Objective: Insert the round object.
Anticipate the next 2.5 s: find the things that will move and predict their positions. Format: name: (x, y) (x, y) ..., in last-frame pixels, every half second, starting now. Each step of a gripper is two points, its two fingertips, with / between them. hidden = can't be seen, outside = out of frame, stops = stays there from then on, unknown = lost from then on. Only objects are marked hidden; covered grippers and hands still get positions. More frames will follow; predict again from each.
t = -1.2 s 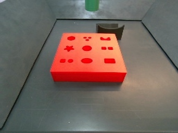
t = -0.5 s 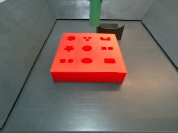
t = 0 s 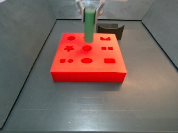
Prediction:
green cylinder: (89, 26) (87, 32) (86, 34) (87, 35) (86, 39) (84, 45)
red block with shaped holes: (88, 57) (88, 57) (88, 57) (88, 57) (87, 57) (85, 56)
gripper: (95, 24)/(83, 23) (93, 28)/(82, 27) (92, 31)/(81, 30) (92, 32)/(81, 31) (93, 36)/(82, 34) (89, 44)/(79, 43)

